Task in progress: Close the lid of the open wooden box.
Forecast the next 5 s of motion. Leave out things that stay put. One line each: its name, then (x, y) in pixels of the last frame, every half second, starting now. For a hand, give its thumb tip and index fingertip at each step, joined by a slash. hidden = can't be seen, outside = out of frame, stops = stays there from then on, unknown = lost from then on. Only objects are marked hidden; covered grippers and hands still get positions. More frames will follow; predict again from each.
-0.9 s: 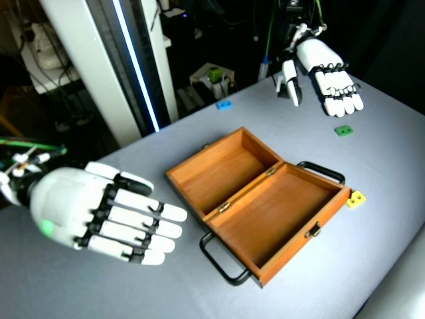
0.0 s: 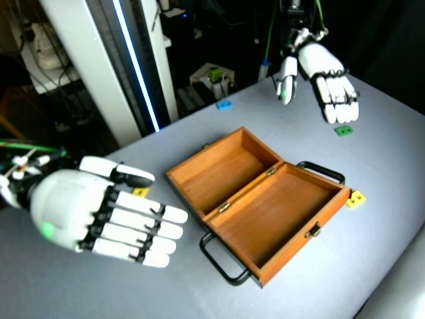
wooden box with hinged lid: (256, 199) (256, 199) (256, 199) (256, 199) (256, 198) (255, 198) (254, 195) (253, 189) (241, 168) (240, 160) (242, 164)
left robot hand: (154, 179)/(187, 217) (156, 206)/(187, 250) (160, 227)/(192, 276) (175, 235)/(208, 283) (191, 235)/(223, 281) (196, 235)/(225, 281) (199, 234)/(229, 279) (199, 229)/(232, 273) (197, 191)/(245, 229) (185, 167)/(230, 196) (172, 170)/(214, 193)
right robot hand: (286, 103)/(331, 122) (289, 120)/(338, 144) (292, 134)/(340, 161) (293, 140)/(337, 169) (293, 144)/(338, 173) (296, 149)/(340, 178) (296, 157)/(337, 182) (294, 151)/(334, 177) (285, 113)/(323, 163) (277, 100)/(312, 144) (271, 105)/(305, 139)

